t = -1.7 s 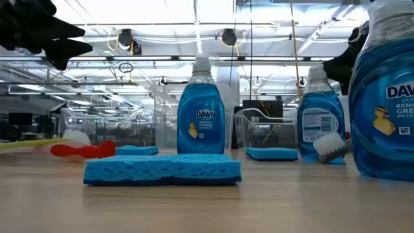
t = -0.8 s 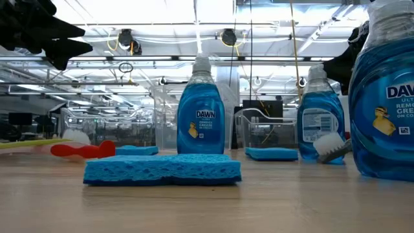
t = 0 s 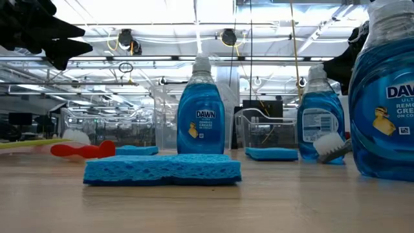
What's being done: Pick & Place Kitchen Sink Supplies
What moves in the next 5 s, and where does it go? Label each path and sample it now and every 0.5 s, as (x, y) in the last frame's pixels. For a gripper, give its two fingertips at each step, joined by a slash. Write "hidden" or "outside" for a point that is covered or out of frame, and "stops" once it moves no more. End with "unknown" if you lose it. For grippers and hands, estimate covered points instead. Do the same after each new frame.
robot's right gripper: (313, 83)/(313, 83) (313, 83)/(313, 83) (313, 83)/(313, 83) (313, 83)/(313, 83) (313, 83)/(313, 83) (312, 59)/(312, 59) (320, 26)/(320, 26) (314, 16)/(314, 16) (298, 32)/(298, 33) (305, 36)/(304, 37) (301, 25)/(297, 32)

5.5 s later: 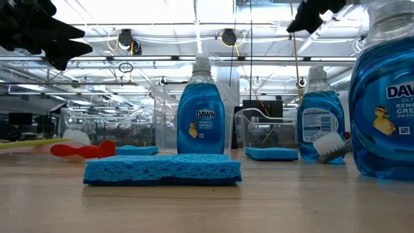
blue dish soap bottle with white label: (320, 118) (320, 118) (320, 118) (320, 118) (320, 118) (320, 117) (321, 114) hidden hidden (235, 3) (205, 2)
robot's left gripper: (93, 48)/(84, 34) (92, 56)/(82, 45) (92, 57)/(82, 46) (92, 57)/(82, 45) (92, 57)/(82, 45) (92, 57)/(82, 45) (92, 57)/(82, 45) (92, 57)/(82, 45) (92, 57)/(82, 45) (92, 56)/(82, 44) (95, 35)/(85, 18)
robot's right gripper: (296, 27)/(290, 37) (308, 45)/(304, 54) (316, 61)/(309, 72) (312, 80)/(306, 88) (314, 86)/(308, 93) (313, 87)/(310, 91) (305, 65)/(303, 70) outside outside outside outside

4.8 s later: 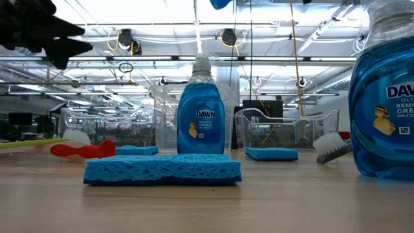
blue dish soap bottle with white label: (221, 2) (182, 3) (153, 2) (157, 13) (163, 38) (162, 38) (165, 45) (165, 47) (165, 50) (165, 54) (157, 58)
robot's left gripper: (94, 44)/(84, 30) (95, 29)/(85, 10) (95, 22)/outside (102, 22)/(94, 0) (134, 10)/outside (163, 13)/outside (182, 22)/(182, 3) (192, 29)/(192, 11) (192, 36)/(193, 22) (192, 36)/(193, 22) (180, 45)/(182, 34)
robot's right gripper: outside outside outside outside/(185, 2) (185, 10)/(187, 20) (186, 8)/(187, 18) (189, 14)/(189, 24) (189, 14)/(189, 23) (189, 15)/(189, 24) (188, 9)/(188, 22) (191, 1)/(191, 16)

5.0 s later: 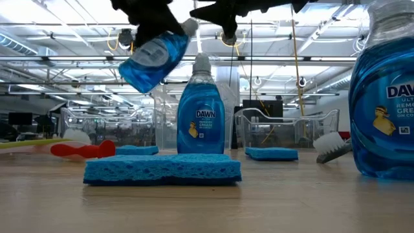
blue dish soap bottle with white label: (157, 58) (126, 40) (118, 50) (132, 76) (145, 100) (145, 114) (145, 119) (144, 122) stops
robot's left gripper: (180, 45)/(182, 34) (138, 27)/(144, 23) (126, 38)/(135, 37) (134, 62)/(144, 60) (147, 86)/(156, 84) (148, 100)/(157, 98) (149, 102)/(157, 101) (147, 104)/(157, 102) (148, 81)/(158, 80) (140, 41)/(151, 41) (134, 10)/(144, 10)
robot's right gripper: (191, 1)/(191, 16) outside outside outside outside/(238, 9) outside/(238, 10) outside/(238, 10) outside/(238, 10) outside/(238, 10) outside/(238, 10) (248, 17)/(247, 25)

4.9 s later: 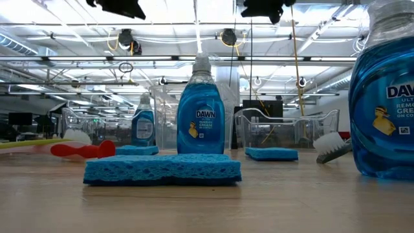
robot's left gripper: (135, 15)/(145, 16) outside outside (135, 21)/(143, 8) (97, 45)/(105, 34) (89, 37)/(97, 28) (172, 1)/outside (200, 43)/(202, 34) (207, 46)/(210, 35) (210, 70)/(214, 62) (211, 80)/(215, 75)
robot's right gripper: (245, 11)/(243, 20) (258, 29)/(255, 36) (271, 40)/(267, 46) (283, 37)/(276, 47) (264, 22)/(256, 34) (239, 27)/(234, 37) (240, 32)/(236, 43) (252, 49)/(248, 58) (263, 33)/(257, 42) (293, 27)/(288, 37) (301, 31)/(296, 43)

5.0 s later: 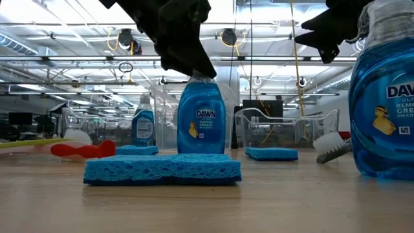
blue dish soap bottle with duck label: (202, 111) (189, 70) (177, 29) (139, 24) (116, 42) (110, 69) (109, 99) (110, 117) (117, 119) (125, 121) (129, 123)
robot's left gripper: (211, 80)/(215, 75) (209, 73)/(213, 67) (185, 4)/outside (137, 1)/outside (119, 22)/(125, 23) (116, 55)/(123, 57) (115, 83)/(122, 84) (117, 93)/(124, 93) (124, 91)/(131, 91) (130, 99)/(137, 98) (133, 106)/(141, 105)
robot's right gripper: (301, 31)/(296, 43) (301, 32)/(296, 43) (300, 33)/(295, 44) (298, 33)/(294, 44) (298, 33)/(294, 44) (298, 33)/(294, 44) (297, 35)/(294, 46) stops

